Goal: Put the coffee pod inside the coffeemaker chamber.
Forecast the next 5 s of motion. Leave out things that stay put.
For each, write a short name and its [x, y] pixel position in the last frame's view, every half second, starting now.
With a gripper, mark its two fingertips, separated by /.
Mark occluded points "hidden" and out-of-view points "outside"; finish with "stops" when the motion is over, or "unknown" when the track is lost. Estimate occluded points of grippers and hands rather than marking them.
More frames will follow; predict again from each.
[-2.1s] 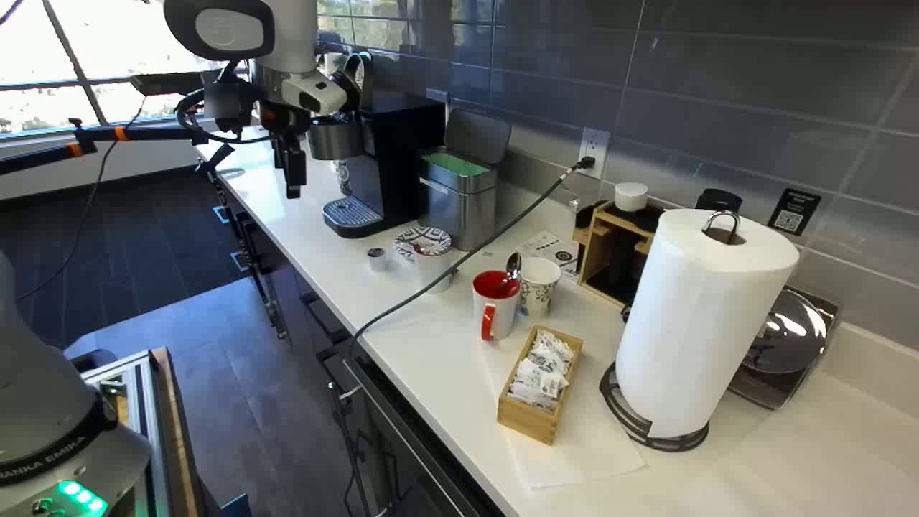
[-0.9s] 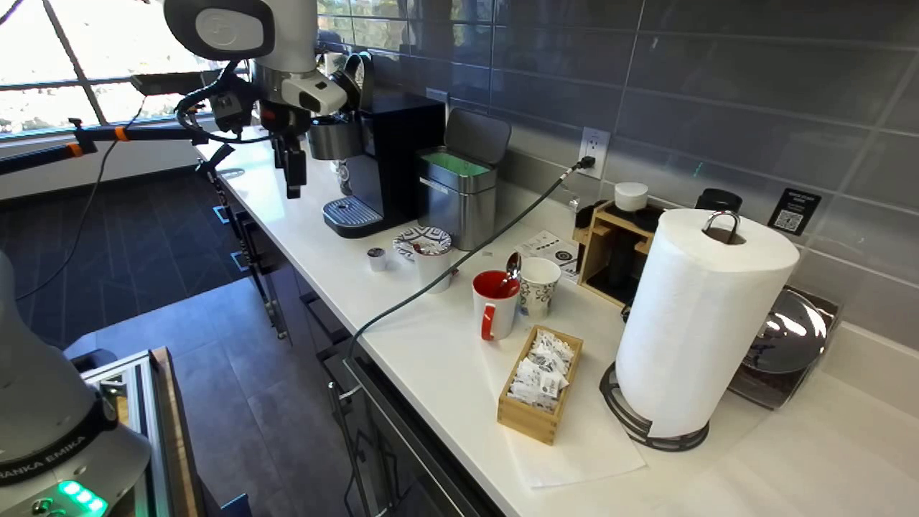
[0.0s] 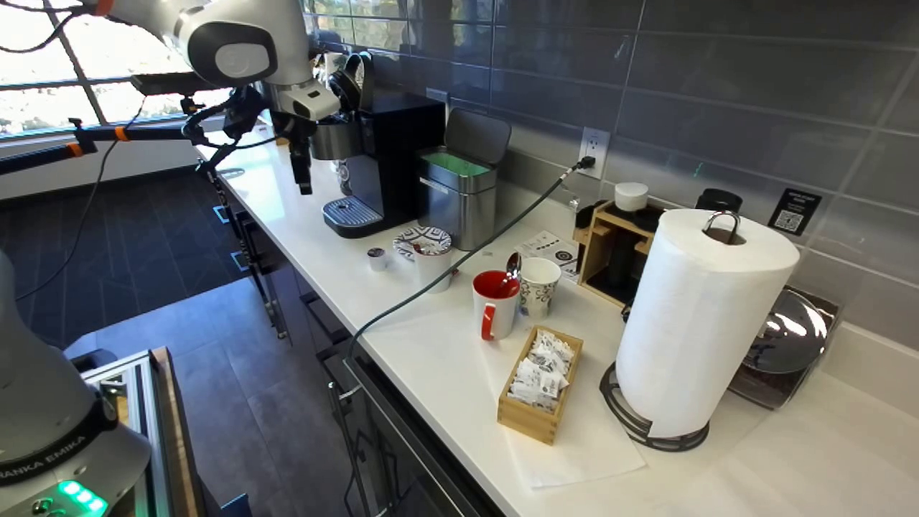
gripper: [308, 194]/[306, 170] [317, 197]/[313, 174] [352, 201]/[341, 184] [367, 223]/[350, 209] [369, 223]/[351, 209] [368, 226]/[349, 213] [368, 248]/[351, 236] [370, 251]/[353, 238] [376, 252]/[361, 239] [379, 252]/[365, 239] [381, 256]/[369, 245]

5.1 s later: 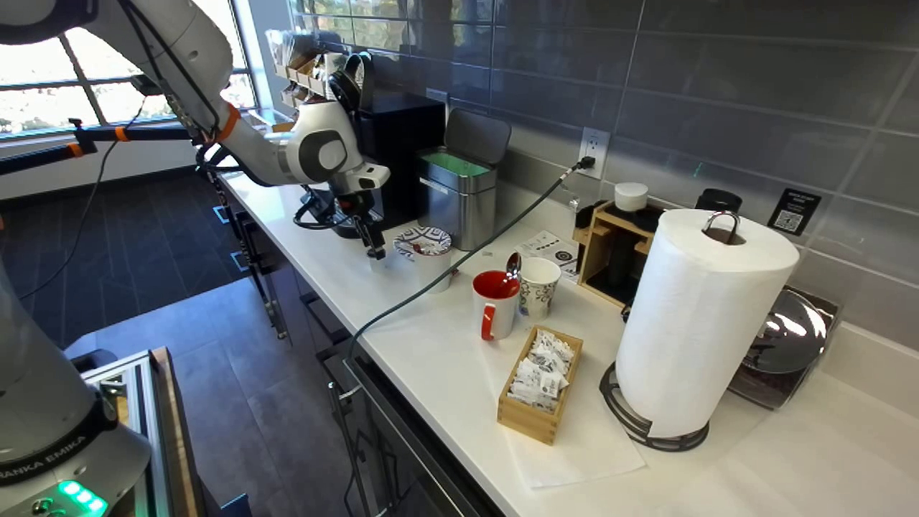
white coffee pod: [376, 258] [376, 258] [376, 258] [376, 258] [376, 258] [378, 260] [377, 257] [369, 229] [358, 180] [345, 130] [335, 108]
gripper: [381, 257]/[369, 245] [383, 257]/[371, 246] [385, 260]/[374, 248] [381, 259]/[370, 247] [382, 259]/[372, 247] [382, 259]/[374, 250] [381, 256]/[374, 247] [370, 230]/[357, 223] [370, 172]/[353, 169] [347, 112]/[326, 114] [343, 104]/[322, 107]

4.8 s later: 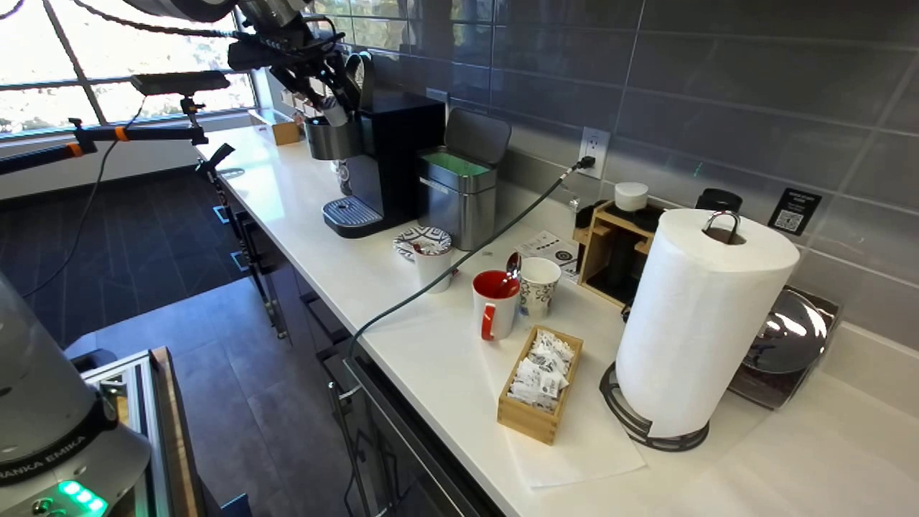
white coffee pod: [335, 113] [335, 99] [316, 81] [308, 73] [300, 74] [286, 76] [272, 78] [267, 77] [262, 72] [279, 73] [290, 80]
gripper: [343, 103]/[321, 106] [342, 89]/[321, 94] [324, 60]/[304, 68] [316, 63]/[296, 69] [312, 68]/[291, 73] [282, 66]/[260, 71] [286, 69]/[264, 73] [277, 68]/[255, 69] [270, 63]/[251, 59] [286, 67]/[272, 61] [294, 69]/[285, 64]

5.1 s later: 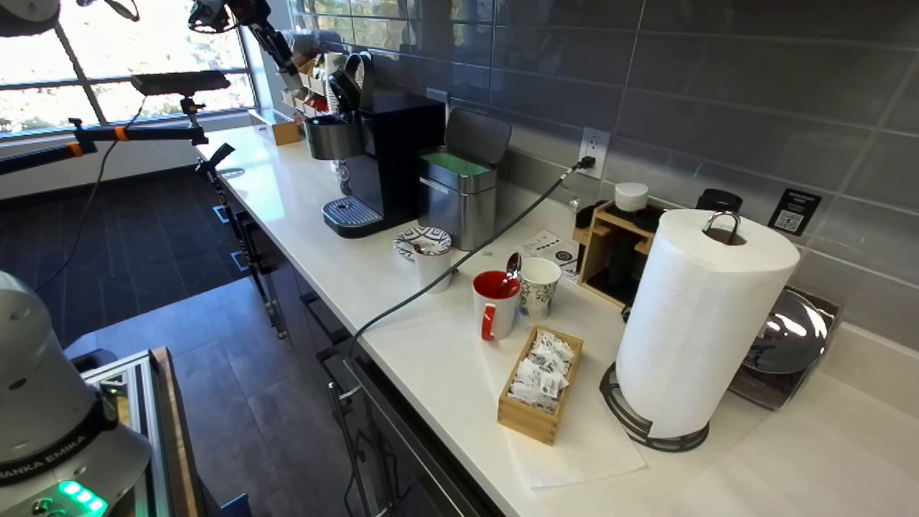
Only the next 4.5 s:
white coffee pod: [292, 80] [306, 92] [315, 100] [319, 107] [323, 111] [327, 115] [329, 118] hidden hidden hidden
gripper: [296, 72]/[287, 68] [311, 85]/[303, 81] [318, 93]/[310, 89] [323, 100]/[315, 96] [328, 103]/[320, 100] [329, 105]/[319, 101] [329, 103]/[315, 97] [317, 96]/[303, 84] [297, 72]/[273, 60] [269, 84]/[246, 64]

